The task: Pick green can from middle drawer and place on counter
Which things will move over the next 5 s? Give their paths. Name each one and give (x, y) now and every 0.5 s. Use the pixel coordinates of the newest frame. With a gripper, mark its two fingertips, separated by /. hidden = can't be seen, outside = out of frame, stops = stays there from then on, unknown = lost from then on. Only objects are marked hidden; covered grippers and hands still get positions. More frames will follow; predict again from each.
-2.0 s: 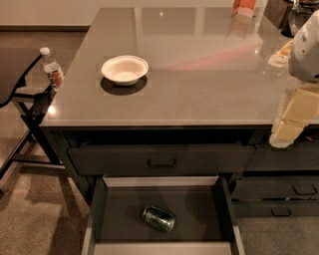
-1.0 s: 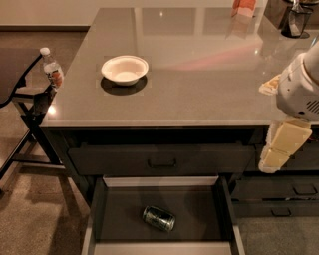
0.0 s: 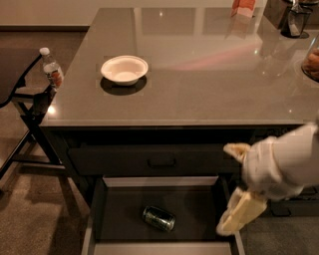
robot gripper: (225, 148)/(221, 231) (215, 164)/(209, 243) (206, 179)/(196, 253) (200, 182)/(187, 249) (194, 184)/(178, 244) (195, 182)/(175, 236) (196, 180)/(175, 232) (193, 182)/(175, 233) (188, 187)/(176, 239) (182, 192)/(177, 245) (177, 196)/(179, 251)

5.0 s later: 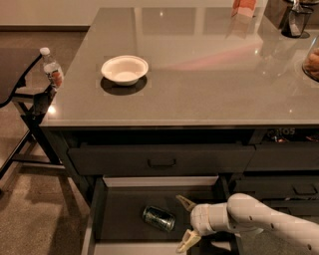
green can: (159, 219) (159, 219) (159, 219) (159, 219) (159, 219) (159, 218) (158, 218) (164, 214) (176, 206) (184, 200) (192, 194)
robot gripper: (177, 196)/(179, 251) (176, 195)/(173, 247) (176, 195)/(165, 245) (176, 198)/(159, 245) (174, 201)/(155, 245) (170, 205)/(155, 237) (166, 210)/(157, 229) (171, 205)/(163, 226) (184, 195)/(176, 218) (191, 189)/(184, 213) (198, 182)/(193, 208)

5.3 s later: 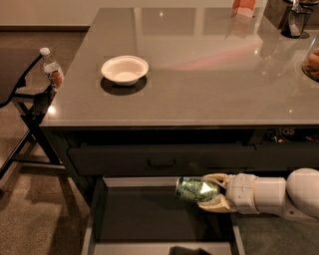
green can: (197, 190) (204, 171) (215, 138) (211, 117) (207, 96) (198, 76) (188, 66) (190, 63) (200, 72) stops
robot gripper: (203, 178)/(198, 204) (209, 157)/(205, 188) (221, 123)/(214, 158) (218, 101)/(211, 136) (215, 80)/(208, 113) (207, 62)/(198, 92) (199, 55)/(187, 79) (201, 55)/(186, 76) (212, 67)/(196, 84) stops

